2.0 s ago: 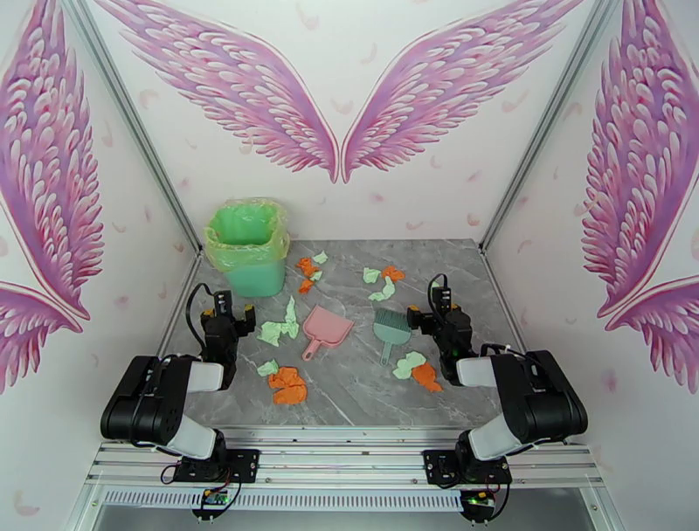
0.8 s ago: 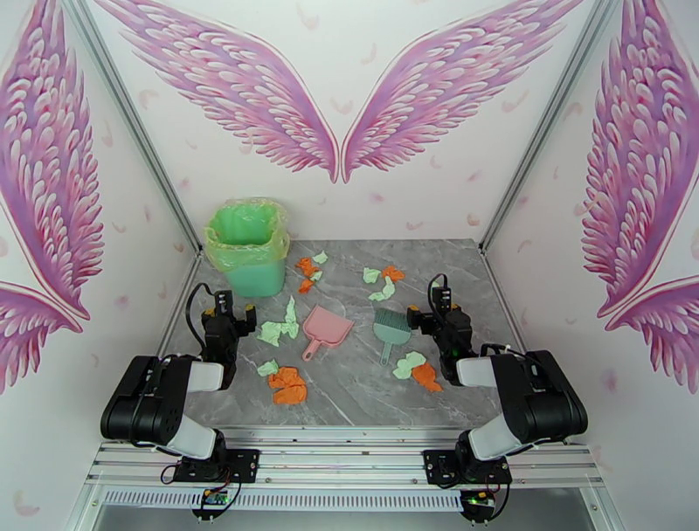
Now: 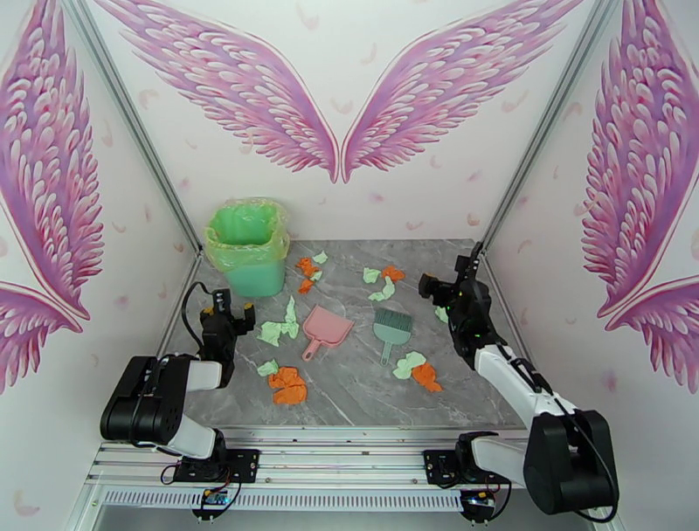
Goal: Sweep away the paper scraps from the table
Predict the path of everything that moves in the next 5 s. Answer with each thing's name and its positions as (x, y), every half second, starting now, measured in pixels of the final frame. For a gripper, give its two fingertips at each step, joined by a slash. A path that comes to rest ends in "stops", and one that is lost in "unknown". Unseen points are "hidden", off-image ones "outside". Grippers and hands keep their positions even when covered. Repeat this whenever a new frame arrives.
green hand brush: (391, 330) hidden hidden hidden hidden hidden hidden (392, 300) (393, 297) (384, 299) (380, 300)
left gripper: (206, 308)/(249, 304) (224, 309)/(263, 307) (241, 310)/(278, 310) (252, 311)/(287, 312) (254, 312)/(288, 314) (256, 313)/(289, 316) (269, 311)/(300, 314) (317, 307)/(336, 312) (362, 302)/(371, 308) (370, 299)/(378, 304) (377, 300)/(381, 303)
right gripper: (426, 274)/(464, 279) (405, 301)/(440, 305) (385, 328)/(416, 332) (373, 345)/(401, 348) (375, 348)/(399, 350) (377, 350)/(396, 352) (386, 344)/(392, 345) (395, 323)/(401, 323) (397, 322)/(403, 322) (390, 324)/(395, 324) (384, 324)/(395, 323)

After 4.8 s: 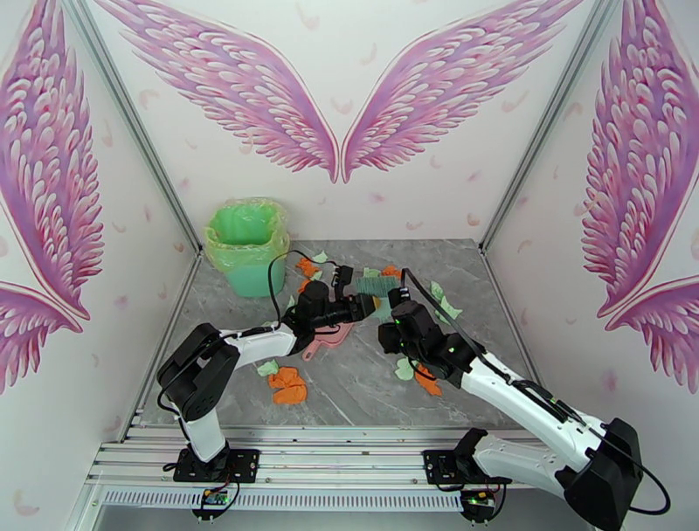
green hand brush: (380, 300) (380, 298) (364, 287) (350, 277) (347, 275) (349, 277) (344, 279) (344, 279) (351, 280) (376, 286) (391, 303)
left gripper: (376, 299)/(381, 303) (378, 302)/(381, 304) (361, 294)/(364, 294) (348, 288)/(350, 286) (347, 288)/(349, 286) (351, 290)/(353, 288) (346, 291)/(348, 288) (346, 292)/(348, 290) (340, 295)/(347, 295) (318, 306)/(339, 312) (291, 332)/(317, 339)
right gripper: (387, 324)/(392, 324) (379, 324)/(400, 321) (366, 326)/(387, 321) (357, 325)/(376, 319) (360, 316)/(375, 309) (362, 308)/(375, 304) (362, 305)/(372, 303) (363, 305)/(370, 303) (369, 305)/(373, 303) (387, 307)/(391, 305) (399, 318)/(404, 317)

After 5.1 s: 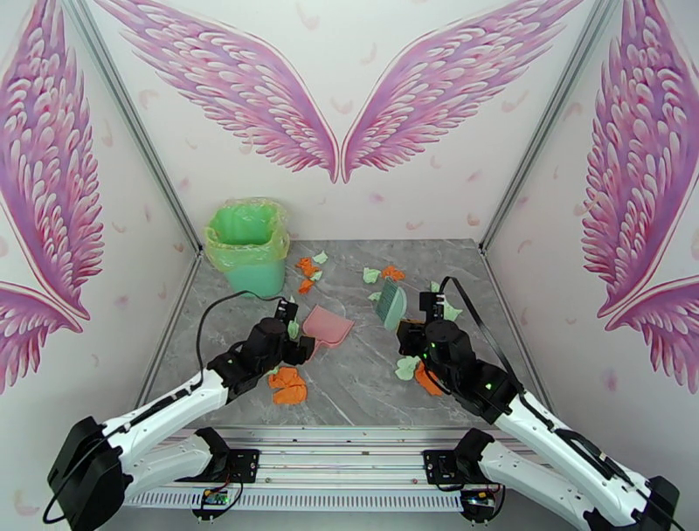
green hand brush: (394, 306) (394, 311) (394, 314) (394, 314) (393, 314) (387, 314) (379, 315) (308, 310) (273, 320) (307, 326) (322, 327)
pink dustpan: (325, 330) (325, 330) (325, 330) (325, 330) (325, 330) (315, 308) (303, 281) (275, 283) (268, 284) stops
long green paper scrap: (291, 318) (291, 318) (291, 318) (291, 318) (291, 318) (291, 318) (291, 318) (291, 318) (291, 318) (309, 309) (322, 304)
green paper scrap: hidden hidden (271, 333) (271, 333) (271, 333) (271, 333) (271, 333) (271, 333) (273, 333) (310, 332) (335, 334)
left gripper: (286, 338)/(312, 344) (293, 342)/(316, 349) (299, 346)/(319, 353) (303, 348)/(318, 354) (308, 349)/(314, 352) (299, 330)/(303, 331) (286, 305)/(291, 306) (262, 308)/(267, 309) (256, 309)/(260, 310) stops
right gripper: (402, 320)/(406, 319) (401, 324)/(406, 323) (401, 327)/(405, 326) (401, 327)/(405, 326) (400, 327)/(404, 326) (394, 326)/(398, 324) (388, 324)/(391, 322) (322, 312)/(323, 308) (284, 318)/(284, 314) (319, 325)/(319, 321) (336, 326)/(336, 321)

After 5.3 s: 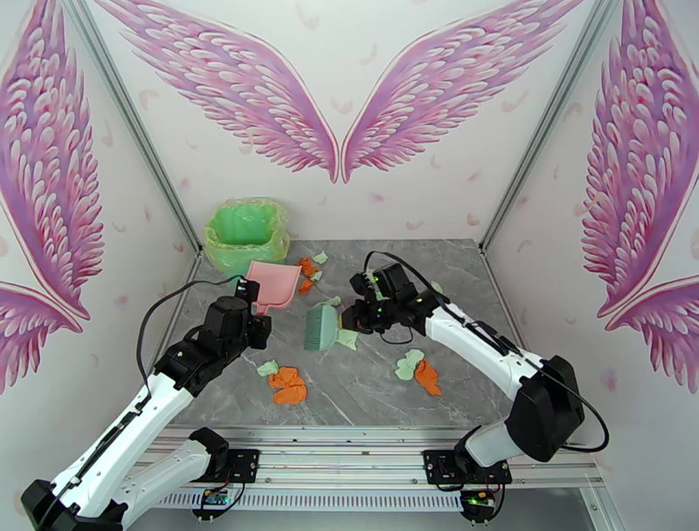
green hand brush: (324, 327) (285, 369) (292, 372) (313, 337) (325, 292) (303, 251) (310, 258) (321, 270) (347, 288) (367, 304) (360, 308)
long green paper scrap: (327, 303) (327, 303) hidden hidden (327, 303) (327, 303) (327, 303) (328, 305) (341, 322) (351, 335) (351, 335)
green paper scrap: (346, 336) hidden (349, 334) (359, 328) (376, 316) (376, 316) (376, 316) (377, 317) (388, 326) (396, 333) (396, 333)
small green paper scrap: (268, 368) hidden (298, 343) (315, 334) (346, 318) (346, 318) (346, 318) (348, 319) (364, 328) (376, 334) (376, 334)
large orange paper scrap: (287, 386) (288, 386) (305, 376) (336, 356) (369, 336) (369, 336) (369, 336) (370, 338) (376, 346) (381, 353) (381, 353)
orange paper scrap: (307, 267) (307, 267) (307, 267) (307, 267) (307, 267) (307, 267) (310, 271) (317, 282) (348, 304) (372, 321) (372, 321)
small orange paper scrap: (305, 286) (305, 286) (305, 286) (305, 286) (305, 286) (305, 286) (305, 287) (305, 288) (308, 295) (310, 300) hidden
small green paper scrap: (320, 258) (320, 258) (320, 258) (320, 258) (320, 258) (320, 258) (322, 266) (329, 280) (360, 298) (384, 312) hidden
right gripper: (340, 324)/(340, 319) (299, 360)/(298, 355) (303, 361)/(302, 357) (323, 331)/(323, 326) (335, 291)/(335, 286) (313, 254)/(314, 249) (318, 261)/(319, 257) (328, 273)/(329, 269) (356, 291)/(357, 286) (378, 306)/(379, 301) (371, 310)/(372, 306)

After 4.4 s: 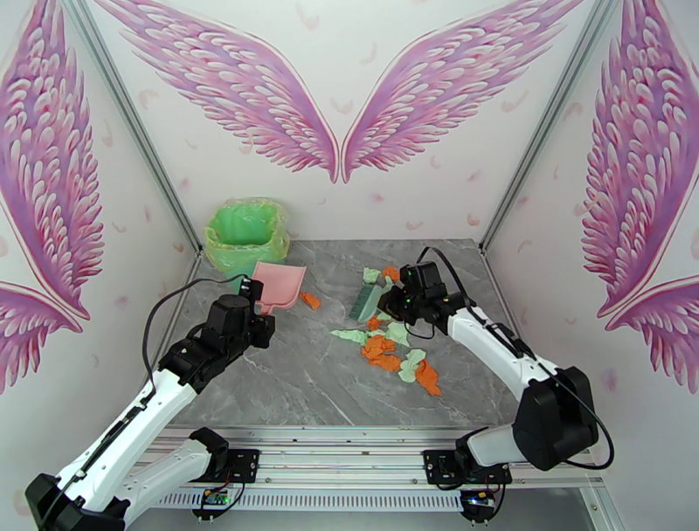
green hand brush: (368, 303) (361, 307) (355, 312) (355, 312) (373, 286) (381, 277) (389, 286) (422, 295) (464, 304) (466, 315) (455, 303)
small orange paper scrap: (310, 300) hidden hidden hidden (346, 315) stops
small green paper scrap: (371, 275) (371, 275) (371, 275) (371, 275) hidden hidden (380, 283) (381, 294) stops
orange paper scrap: (393, 273) (393, 273) (393, 273) (393, 273) hidden hidden (396, 276) hidden (401, 288) stops
curved green paper scrap: (383, 291) (381, 291) (379, 291) (377, 291) (378, 291) (378, 293) (382, 300) (389, 306) stops
right gripper: (379, 305)/(380, 300) (372, 309)/(373, 305) (365, 313)/(366, 309) (366, 313)/(367, 309) (382, 290)/(384, 285) (389, 281)/(391, 277) (399, 291)/(401, 287) (426, 301)/(429, 298) (457, 304)/(461, 303) (454, 303)/(459, 302) (442, 297)/(447, 296)

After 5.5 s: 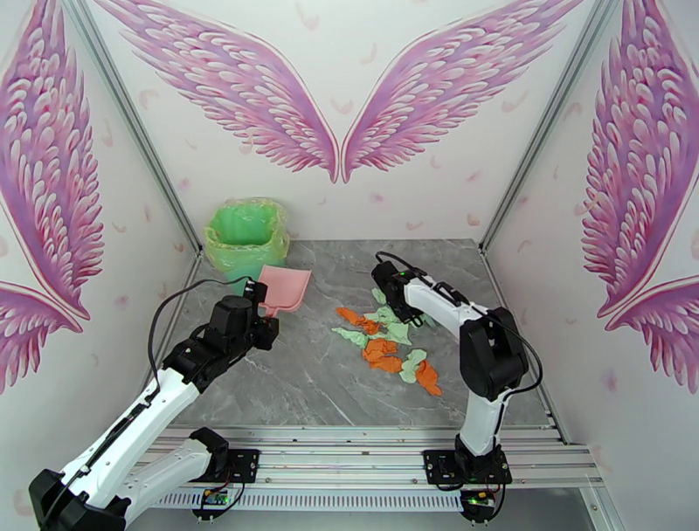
green hand brush: (423, 311) (433, 305) (424, 330) (416, 356) (409, 356) (405, 335) (408, 302) (412, 269) (405, 283) (401, 297) (384, 318)
pink dustpan: (283, 291) (283, 291) (283, 291) (284, 291) (286, 293) (293, 303) (313, 342) (332, 381) (334, 381) (339, 378) (346, 373)
long green paper scrap: (352, 335) (352, 335) (350, 335) (349, 335) (344, 331) (337, 327) (337, 327) (337, 327) (337, 327) (337, 327) (332, 329)
green paper scrap: (396, 333) (396, 333) (395, 333) (394, 332) (388, 326) (382, 318) (385, 320) (388, 322) (388, 323) (388, 323) (370, 333)
small green paper scrap: (376, 335) (376, 335) (375, 335) (374, 335) (368, 333) (362, 330) (362, 330) (362, 330) (362, 330) (362, 330) (354, 340)
large orange paper scrap: (381, 355) (381, 355) (379, 354) (378, 353) (369, 352) (359, 351) (359, 351) (359, 351) (359, 351) (359, 351) (352, 358)
orange paper scrap: (369, 324) (369, 324) (369, 324) (368, 324) (364, 322) (358, 318) (358, 318) (358, 318) (358, 318) (358, 318) (346, 328)
small green paper scrap: (386, 317) (386, 317) (383, 316) (381, 315) (379, 314) (377, 314) (377, 314) (378, 314) (378, 314) (378, 315) (364, 329)
small green paper scrap: (381, 295) (381, 295) (381, 295) (381, 295) (381, 295) (381, 294) (381, 294) (381, 294) (381, 294) (380, 294) (363, 300)
curved green paper scrap: (391, 304) (391, 304) (391, 303) (391, 303) hidden hidden hidden (392, 304) (392, 305) (389, 309) (375, 328)
green paper scrap: (412, 366) (412, 366) (405, 357) (398, 348) (387, 342) (376, 340) (376, 340) (376, 340) (376, 340) (376, 340) (368, 352)
orange paper scrap: (427, 377) (427, 377) (421, 371) (415, 366) (404, 355) (392, 344) (393, 343) (394, 342) (394, 342) (394, 342) (391, 359)
green paper scrap: (412, 317) (408, 317) hidden hidden hidden hidden hidden (410, 314) (409, 314) (407, 317) (394, 335)
left gripper: (268, 315)/(272, 316) (268, 315)/(272, 316) (268, 315)/(272, 316) (269, 315)/(273, 316) (271, 316)/(275, 317) (277, 325)/(281, 326) (294, 360)/(298, 362) (311, 394)/(315, 398) (315, 393)/(318, 396) (320, 391)/(323, 394) (327, 387)/(330, 390)
right gripper: (410, 309)/(414, 307) (421, 306)/(425, 304) (415, 327)/(419, 325) (410, 348)/(414, 347) (404, 348)/(408, 347) (401, 331)/(405, 330) (405, 299)/(409, 298) (408, 268)/(413, 265) (402, 280)/(406, 278) (395, 294)/(400, 292) (378, 314)/(382, 311)

